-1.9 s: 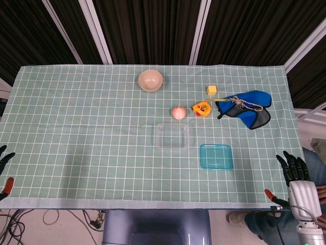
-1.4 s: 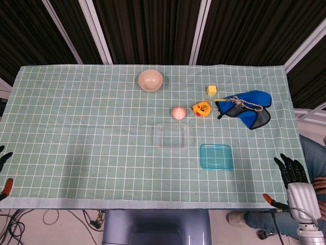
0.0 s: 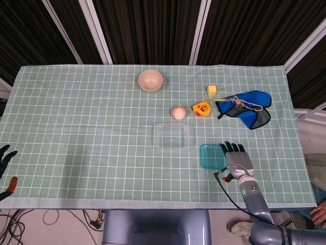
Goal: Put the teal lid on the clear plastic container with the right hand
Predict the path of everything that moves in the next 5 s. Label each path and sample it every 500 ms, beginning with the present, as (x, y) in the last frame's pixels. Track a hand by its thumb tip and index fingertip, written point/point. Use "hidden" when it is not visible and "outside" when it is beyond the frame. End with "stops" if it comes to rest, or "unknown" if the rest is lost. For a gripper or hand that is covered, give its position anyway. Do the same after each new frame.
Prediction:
right robot hand: (224, 179)/(220, 144) (220, 175)/(216, 141) (218, 172)/(213, 140) (218, 172)/(213, 139) (218, 172)/(213, 140) (218, 173)/(212, 141) (217, 172)/(212, 139) (216, 172)/(212, 139) (216, 171)/(212, 139) (216, 171)/(212, 138) (215, 169)/(211, 136)

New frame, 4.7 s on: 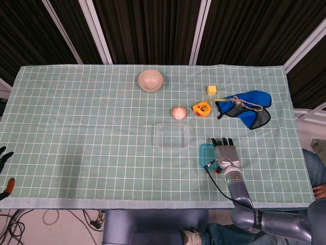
teal lid: (216, 156) (213, 153) (217, 148) (216, 142) (205, 137) (192, 137) (182, 137) (177, 136) (175, 135) stops
right robot hand: (216, 171)/(212, 138) (213, 168)/(210, 135) (217, 164)/(215, 129) (216, 158)/(214, 122) (206, 153)/(203, 117) (193, 151)/(188, 117) (183, 151)/(177, 118) (178, 150)/(172, 117) (176, 149)/(171, 116) stops

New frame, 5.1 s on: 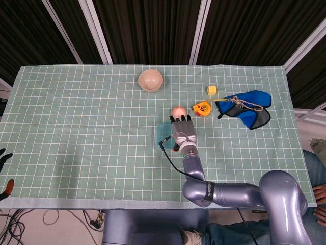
right robot hand: (173, 149)/(170, 116) (173, 149)/(170, 116) (172, 149)/(169, 116) (171, 149)/(169, 117) (171, 150)/(169, 117) (171, 150)/(169, 117) (172, 150)/(168, 117) (172, 148)/(169, 115) (175, 141)/(174, 120) (174, 134)/(176, 127) (175, 136)/(178, 130)

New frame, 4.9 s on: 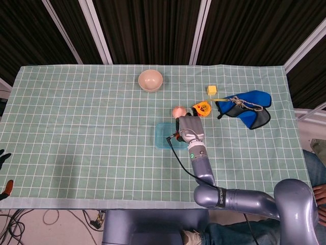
right robot hand: (174, 135)/(177, 130) (178, 139)/(181, 134) (181, 129)/(183, 124) (181, 129)/(182, 125) (180, 129)/(181, 126) (174, 130)/(176, 126) (165, 141)/(166, 138) (161, 144)/(161, 141) stops

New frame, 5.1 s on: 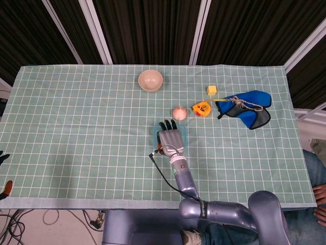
right robot hand: (158, 145)/(159, 142) (159, 143)/(160, 140) (163, 131)/(164, 128) (161, 130)/(162, 127) (159, 129)/(160, 126) (159, 128)/(160, 125) (159, 128)/(160, 125) (160, 129)/(160, 126) (162, 129)/(162, 127) (163, 130)/(163, 127) (165, 130)/(164, 115)

